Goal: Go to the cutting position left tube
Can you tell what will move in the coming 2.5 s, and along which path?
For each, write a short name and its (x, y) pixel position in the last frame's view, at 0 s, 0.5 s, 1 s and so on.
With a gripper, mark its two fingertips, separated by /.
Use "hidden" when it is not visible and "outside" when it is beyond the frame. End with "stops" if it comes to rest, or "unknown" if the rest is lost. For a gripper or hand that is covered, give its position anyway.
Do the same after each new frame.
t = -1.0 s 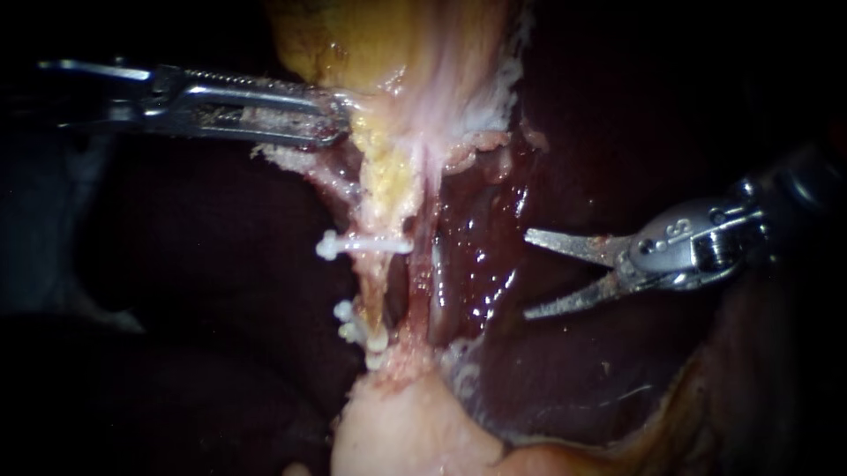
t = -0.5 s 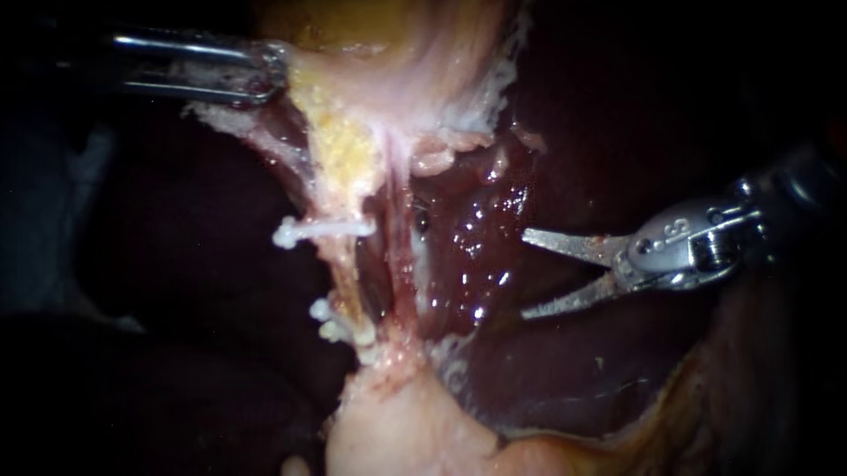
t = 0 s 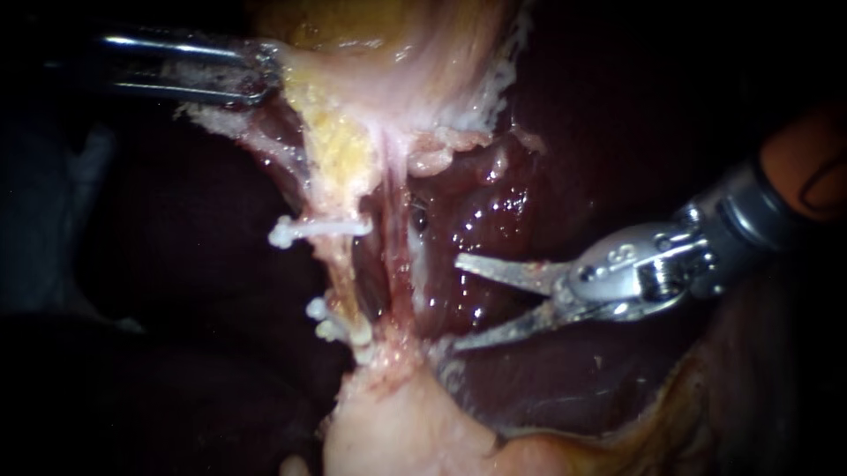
right gripper: (457, 260)/(449, 346) (386, 259)/(379, 344) (372, 246)/(365, 321) (339, 255)/(322, 324) (276, 264)/(276, 333) (257, 266)/(254, 337)

